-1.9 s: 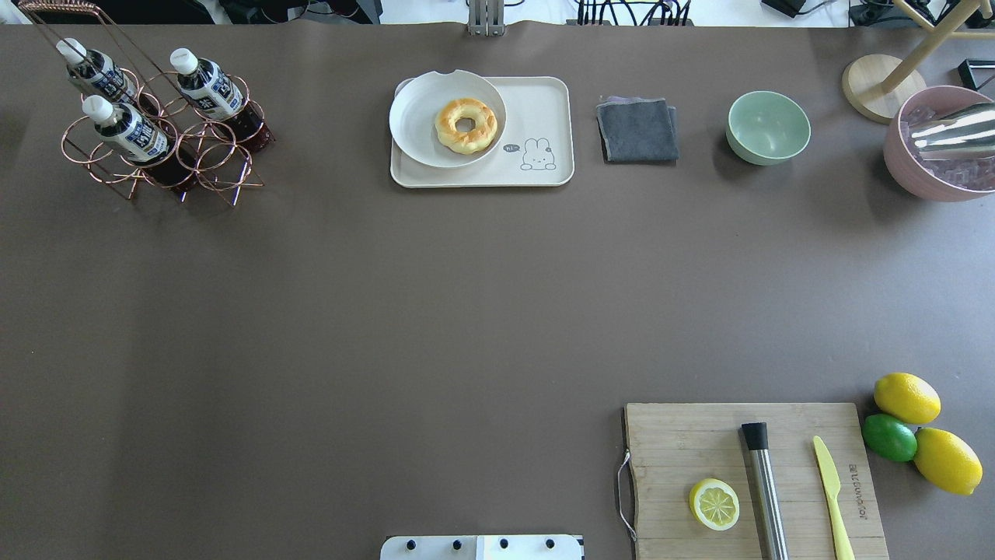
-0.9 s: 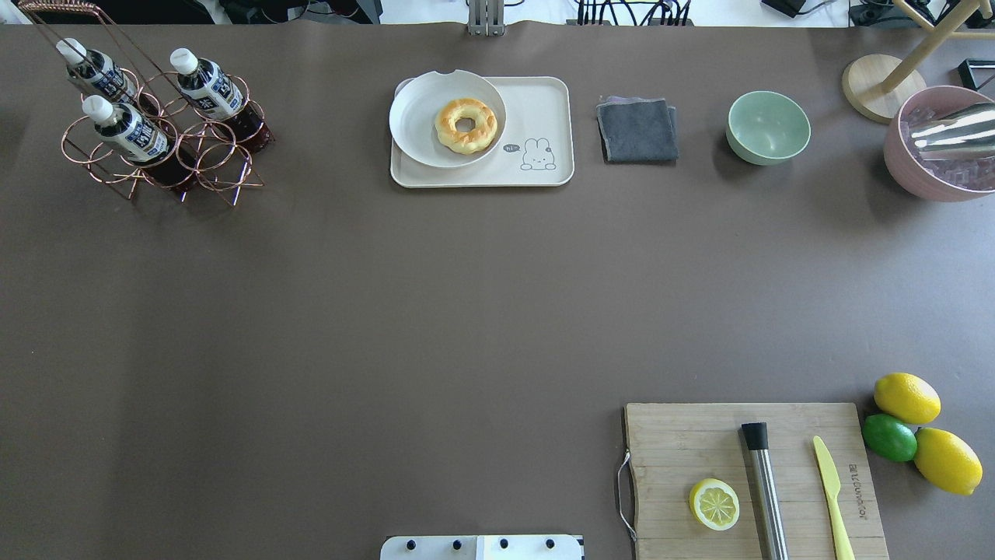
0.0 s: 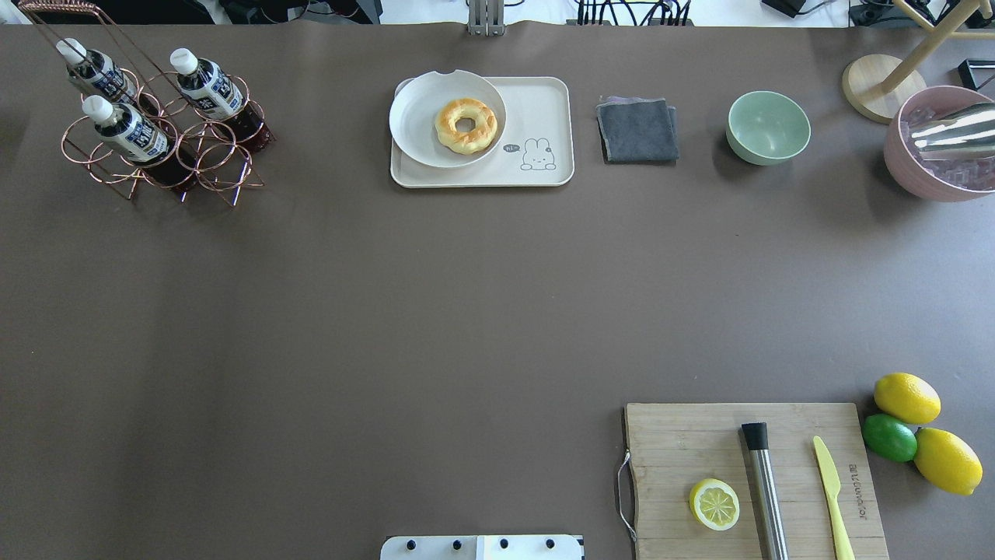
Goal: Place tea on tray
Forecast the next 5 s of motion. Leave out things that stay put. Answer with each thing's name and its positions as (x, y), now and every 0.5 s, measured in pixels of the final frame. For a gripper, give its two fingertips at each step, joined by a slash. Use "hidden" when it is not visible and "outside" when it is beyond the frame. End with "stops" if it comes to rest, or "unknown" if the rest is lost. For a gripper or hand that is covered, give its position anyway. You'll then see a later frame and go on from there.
robot's left gripper: outside outside outside outside/(36, 111) (39, 91)/(104, 104) (61, 90)/(123, 103) (73, 88)/(130, 100) (77, 87)/(132, 98) (78, 92)/(131, 103) (81, 98)/(129, 108) (97, 97)/(119, 101)

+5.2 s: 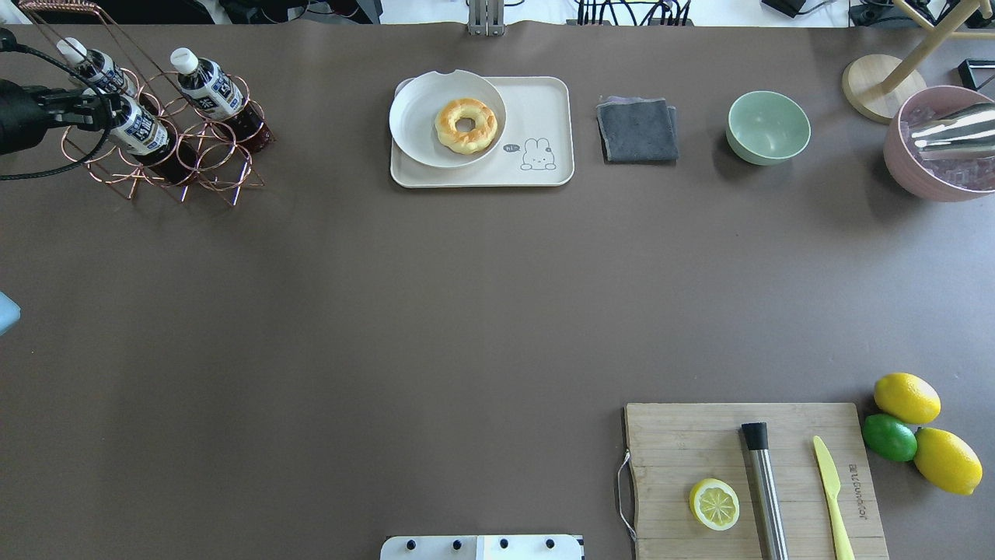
tea bottle with white cap: (145, 138) (118, 117) (92, 95) (134, 114) (284, 176) (435, 243) (467, 272) (472, 280) (467, 282) (459, 278) (459, 278)
robot's left gripper: (95, 90)/(117, 95) (69, 59)/(92, 64) (16, 20)/(41, 26) (101, 56)/(125, 63) (298, 123)/(320, 133) (437, 205)/(459, 217) (463, 235)/(485, 247) (466, 241)/(488, 253) (463, 241)/(485, 254) (446, 226)/(489, 249) (388, 172)/(451, 203)

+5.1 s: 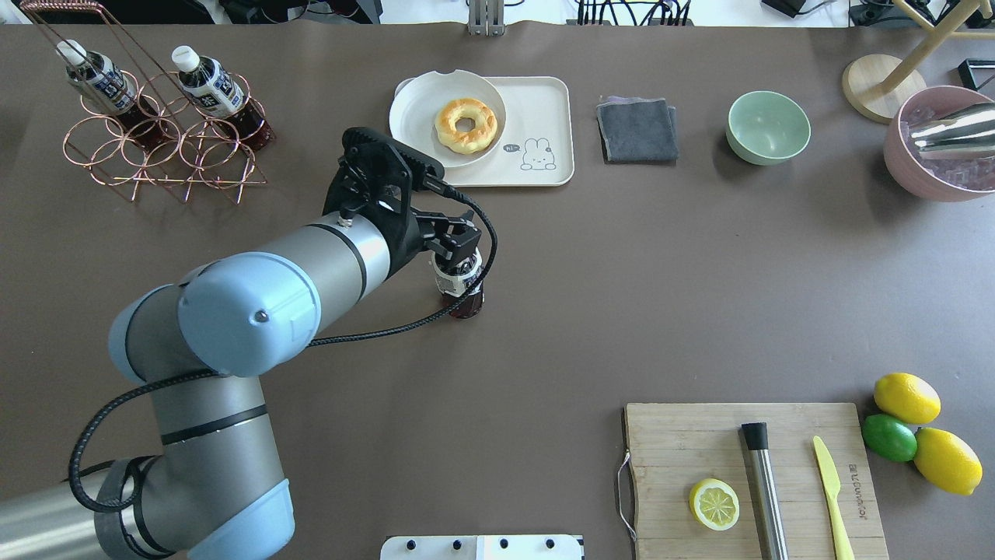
robot's left gripper: (368, 162)/(432, 192) (167, 169)/(227, 190) outside/(28, 222) outside outside stops
robot's right gripper: outside outside outside outside (923, 168)/(974, 149) (712, 149)/(770, 138) (526, 181)/(599, 179) (439, 224)/(515, 226) (421, 249)/(493, 250) (417, 248)/(478, 248) (422, 249)/(477, 249)

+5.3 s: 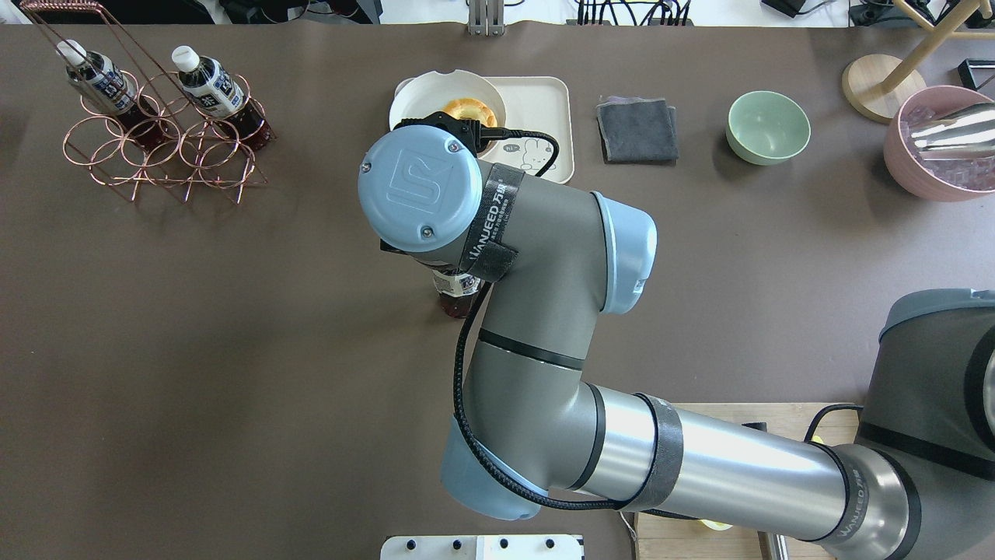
tea bottle with white cap: (456, 278) (485, 229) (514, 179) (543, 124) (552, 97) (549, 93) (542, 97) stops
robot's right gripper: (432, 249)/(467, 249) (438, 234)/(464, 234) (485, 157)/(510, 157) (545, 70)/(568, 70) (552, 44)/(575, 45) (543, 47)/(565, 48) (538, 50)/(560, 52) (532, 55)/(557, 57) (508, 39)/(571, 44) (591, 36)/(658, 35) (817, 122)/(886, 106)

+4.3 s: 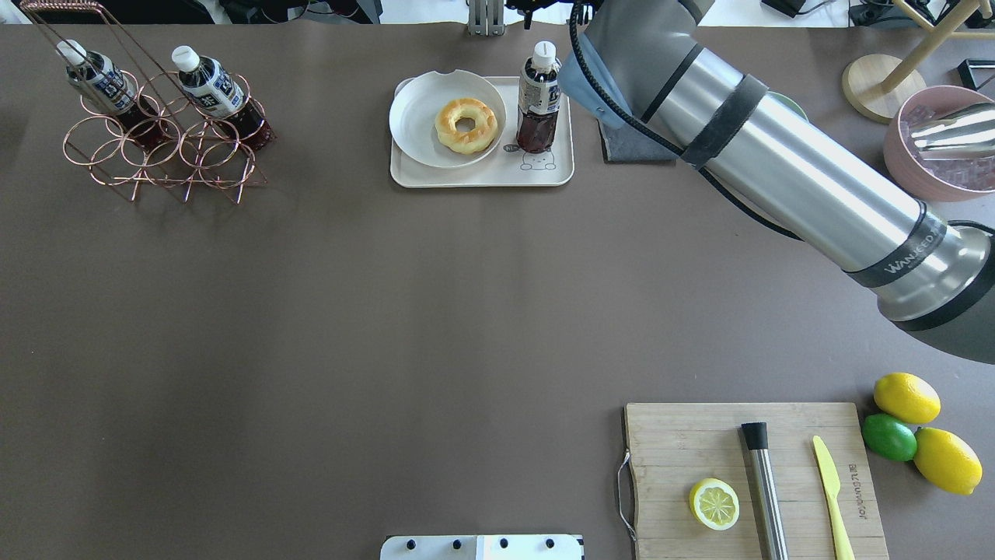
robot's right gripper: (530, 24)/(595, 29) (710, 78)/(779, 70) (957, 178)/outside outside outside outside outside stops

